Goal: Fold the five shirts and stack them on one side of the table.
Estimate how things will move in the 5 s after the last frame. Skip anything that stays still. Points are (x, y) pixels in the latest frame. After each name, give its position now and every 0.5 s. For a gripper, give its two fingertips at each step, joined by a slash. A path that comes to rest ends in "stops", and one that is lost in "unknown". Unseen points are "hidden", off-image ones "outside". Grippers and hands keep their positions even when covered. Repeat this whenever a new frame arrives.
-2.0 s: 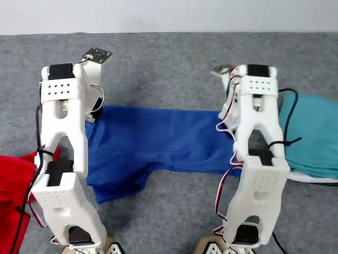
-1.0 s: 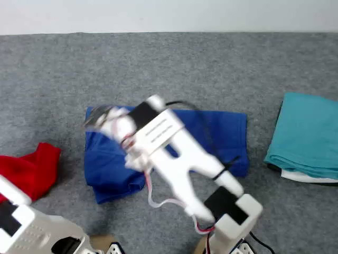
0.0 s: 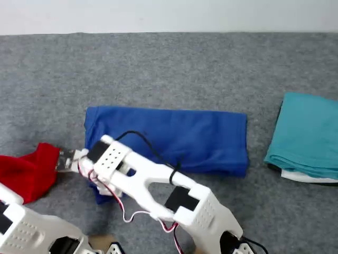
right gripper: (120, 183)/(123, 179) (125, 161)/(128, 157) (136, 136)/(139, 133) (134, 126)/(138, 122) (131, 132)/(136, 125) (141, 123)/(146, 118) (136, 127)/(141, 121) (119, 148)/(125, 141) (130, 173)/(137, 164) (138, 181)/(143, 175) (130, 196)/(135, 189)

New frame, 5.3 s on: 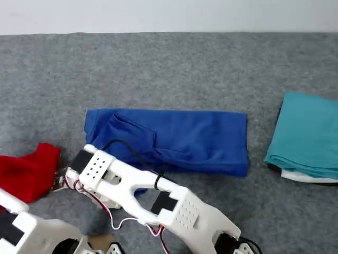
blue shirt: (162, 148) (162, 148) (164, 144) (166, 141) stops
right gripper: (125, 205)/(130, 197) (126, 194)/(128, 189) (129, 168)/(131, 164) (132, 144)/(135, 140) (135, 132)/(139, 128) (137, 149)/(143, 143) (154, 151)/(160, 146) (133, 141)/(139, 135) (143, 143)/(148, 138) (180, 139)/(188, 136) (217, 135)/(228, 134)

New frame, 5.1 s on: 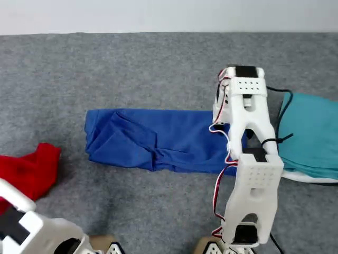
blue shirt: (167, 140) (167, 140) (175, 140) (183, 140) (171, 140) (149, 140) (148, 140) (146, 139) (145, 140) stops
right gripper: (224, 134)/(236, 133) (225, 138)/(234, 138) (238, 135)/(243, 135) (231, 121)/(235, 120) (191, 120)/(195, 118) (143, 132)/(146, 129) (132, 124)/(137, 119) (140, 114)/(146, 109) (135, 137)/(140, 131) (134, 144)/(139, 138) (149, 131)/(155, 126)

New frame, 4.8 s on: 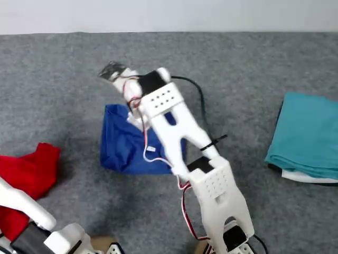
right gripper: (145, 127)/(152, 121) (148, 138)/(154, 132) (128, 148)/(134, 141) (107, 153)/(112, 146) (119, 133)/(125, 127) (144, 120)/(150, 115) (148, 129)/(153, 125) (140, 133)/(143, 129) (108, 163)/(111, 159) (113, 170)/(117, 165) (118, 177)/(123, 171)

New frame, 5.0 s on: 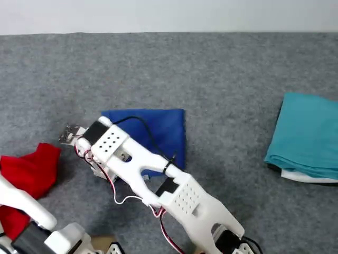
blue shirt: (143, 143) (143, 143) (143, 143) (143, 143) (154, 141) (172, 138) (190, 135) (201, 130) (207, 125) (212, 120) (213, 119)
right gripper: (118, 177)/(123, 171) (123, 152)/(129, 146) (128, 128)/(134, 122) (147, 143)/(159, 136) (168, 145)/(181, 138) (192, 139)/(201, 134) (216, 133)/(221, 129) (224, 124)/(230, 123) (221, 115)/(232, 116) (219, 105)/(233, 110) (213, 109)/(229, 115)

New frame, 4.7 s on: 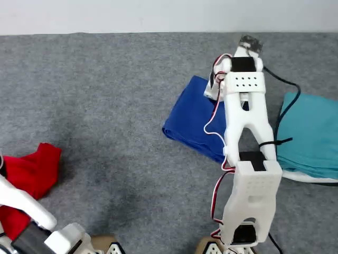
blue shirt: (213, 119) (213, 119) (213, 119) (219, 122) (234, 124) (262, 123) (290, 121) (307, 122) (308, 124) (309, 127) (309, 128)
right gripper: (215, 106)/(231, 112) (211, 111)/(227, 118) (212, 119)/(218, 122) (220, 119)/(225, 121) (237, 120)/(242, 120) (267, 120)/(272, 121) (298, 120)/(302, 121) (318, 121)/(322, 123) (322, 125)/(327, 127) (327, 129)/(332, 131) outside

